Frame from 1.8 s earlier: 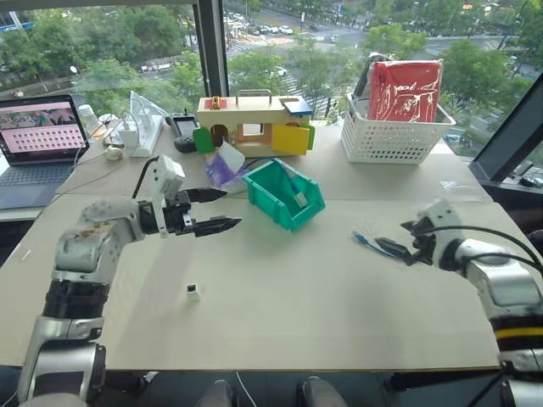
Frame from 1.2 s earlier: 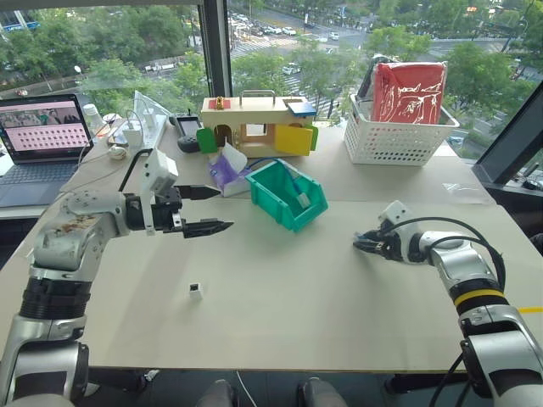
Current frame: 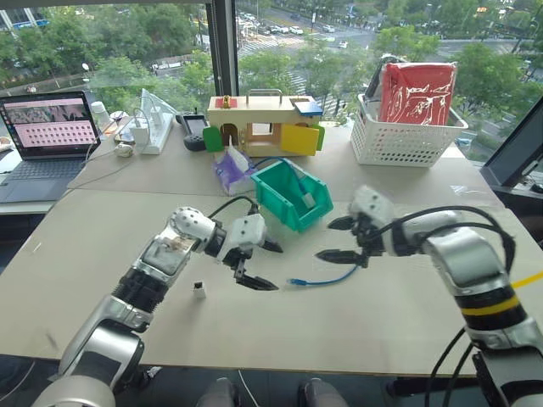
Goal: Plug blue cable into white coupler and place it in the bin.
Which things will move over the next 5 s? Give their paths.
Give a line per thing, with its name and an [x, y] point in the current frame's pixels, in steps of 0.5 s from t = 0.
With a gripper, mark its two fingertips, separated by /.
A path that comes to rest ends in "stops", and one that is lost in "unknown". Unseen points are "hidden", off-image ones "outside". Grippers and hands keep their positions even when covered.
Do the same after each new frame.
blue network cable: [339, 274] [339, 274] [339, 274] [362, 279] [358, 267] [358, 265] [360, 265] [360, 262] [368, 244] [349, 238] [341, 237]
left gripper: [283, 252]/[279, 288] [291, 262]/[290, 295] [295, 275]/[296, 286] [320, 280]/[323, 287] [322, 273]/[324, 280] [324, 272]/[327, 280] [326, 271]/[329, 279] [328, 267]/[332, 275] [282, 202]/[299, 227] [197, 230]/[215, 260] [183, 263]/[197, 287]
right gripper: [327, 226]/[315, 254] [377, 215]/[352, 234] [396, 217]/[367, 235] [370, 279]/[348, 287] [359, 273]/[348, 273] [339, 258]/[341, 276] [329, 256]/[335, 279] [332, 263]/[334, 273] [341, 247]/[342, 254] [326, 241]/[327, 249] [318, 242]/[320, 249]

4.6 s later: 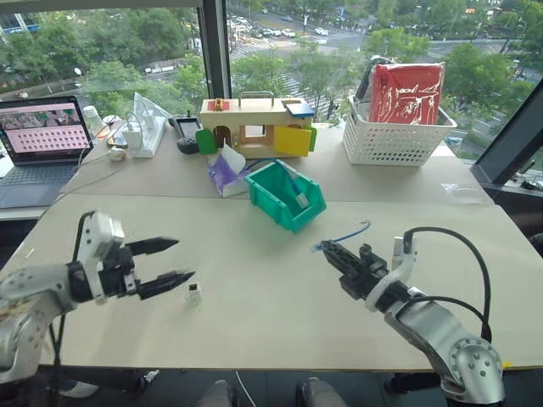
blue network cable: [344, 237] [341, 238] [341, 240] [366, 248] [397, 257] [415, 250] [417, 231] [419, 212] [388, 181] [344, 197] [358, 194]
white coupler: [196, 292] [196, 289] [196, 286] [236, 276] [285, 269] [293, 273] [291, 276] stops
left gripper: [179, 241]/[196, 271] [187, 265]/[199, 287] [204, 276]/[211, 286] [246, 272]/[248, 281] [296, 269]/[293, 279] [284, 273]/[283, 287] [249, 270]/[251, 293] [214, 267]/[219, 298] [233, 287]/[255, 315] [266, 270]/[289, 293] [286, 275]/[312, 299]
right gripper: [322, 241]/[323, 248] [318, 242]/[319, 250] [317, 245]/[319, 253] [340, 249]/[340, 257] [367, 254]/[366, 262] [382, 251]/[380, 258] [387, 237]/[383, 243] [391, 222]/[387, 228] [369, 220]/[365, 225] [353, 251]/[350, 259] [370, 248]/[367, 257]

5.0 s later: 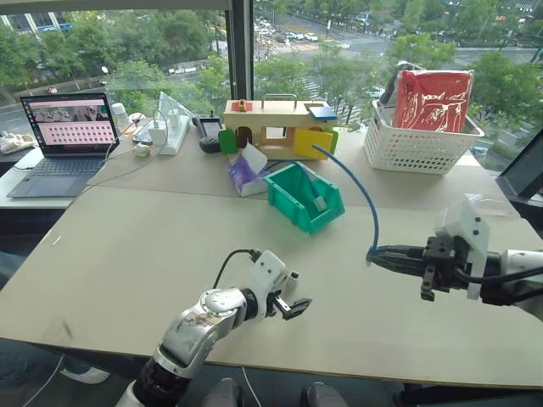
blue network cable: [358, 194] [374, 194] [380, 190] [339, 242] [333, 244] [338, 242] [336, 239] [325, 233] [321, 231] [316, 224] [298, 195]
white coupler: [289, 279] [299, 282] [303, 282] [306, 278] [305, 278] [306, 277] [306, 278] [305, 279] [305, 278] [305, 276] hidden
left gripper: [286, 275]/[312, 299] [301, 279]/[309, 288] [305, 280]/[312, 290] [307, 278]/[314, 287] [306, 278]/[313, 286] [306, 277]/[314, 286] [306, 278]/[314, 287] [305, 279]/[312, 288] [302, 277]/[312, 289] [294, 270]/[309, 285] [271, 251]/[294, 263]
right gripper: [370, 248]/[367, 257] [381, 248]/[378, 255] [370, 238]/[366, 245] [312, 260]/[310, 266] [308, 262]/[306, 268] [313, 260]/[310, 266] [313, 263]/[311, 268] [310, 265]/[306, 270] [309, 264]/[305, 270] [309, 251]/[304, 256] [303, 196]/[300, 202]

